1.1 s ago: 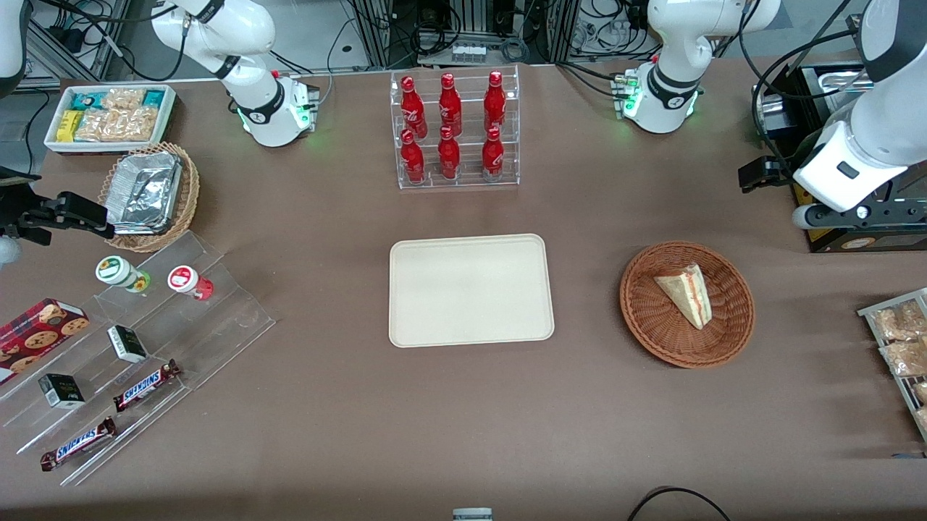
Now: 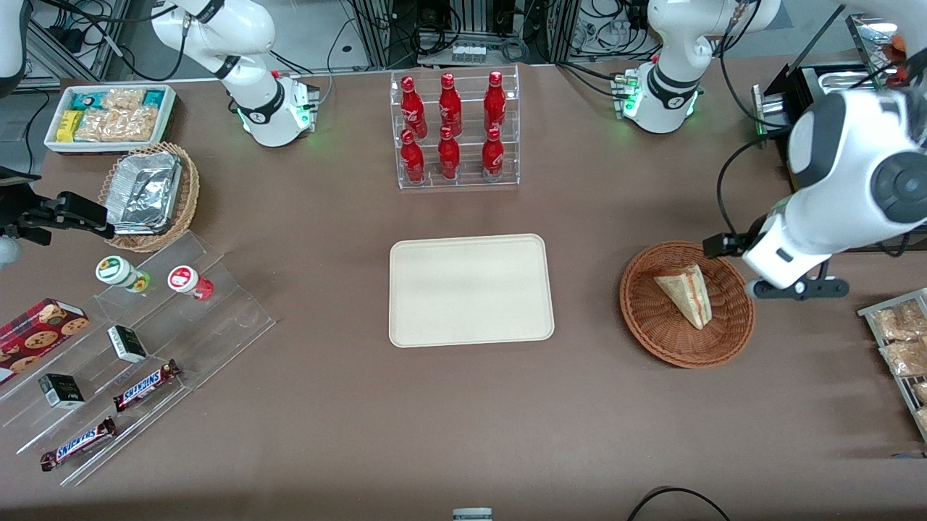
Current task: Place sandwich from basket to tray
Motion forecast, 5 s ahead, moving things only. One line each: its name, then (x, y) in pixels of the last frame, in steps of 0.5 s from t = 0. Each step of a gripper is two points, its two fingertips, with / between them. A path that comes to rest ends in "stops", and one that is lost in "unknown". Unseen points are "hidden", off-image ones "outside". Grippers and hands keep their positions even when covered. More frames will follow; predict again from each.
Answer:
wrapped triangular sandwich: (687, 294) (687, 294) (687, 294) (687, 294) (687, 294) (687, 294) (687, 294) (690, 292) (679, 291) (623, 292) (546, 293)
gripper: (712, 253)/(763, 251) (700, 280)/(748, 276) (695, 296)/(735, 281) (689, 298)/(720, 273) (681, 293)/(711, 270) (675, 291)/(703, 268) (678, 287)/(695, 274) (687, 280)/(694, 274) (683, 275)/(689, 271) (612, 268)/(618, 266) (526, 268)/(533, 267)

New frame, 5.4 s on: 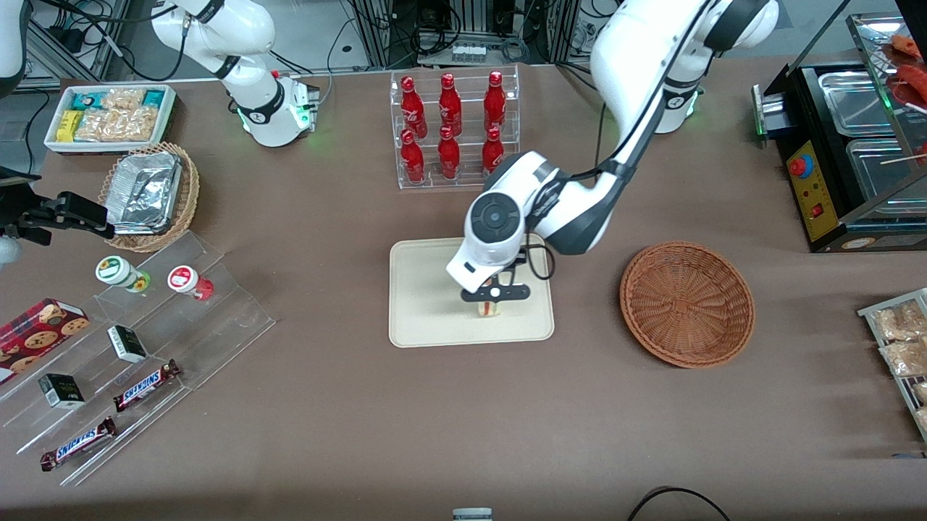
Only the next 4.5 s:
wrapped triangular sandwich: (488, 294) (472, 295) stops
gripper: (489, 267)/(495, 267) (467, 274)/(474, 274) (466, 275)/(472, 274) (463, 279)/(473, 277) (448, 281)/(484, 276) (454, 271)/(495, 268) (505, 274)/(550, 279) (595, 265)/(643, 276) (653, 249)/(703, 260) (685, 223)/(738, 231)

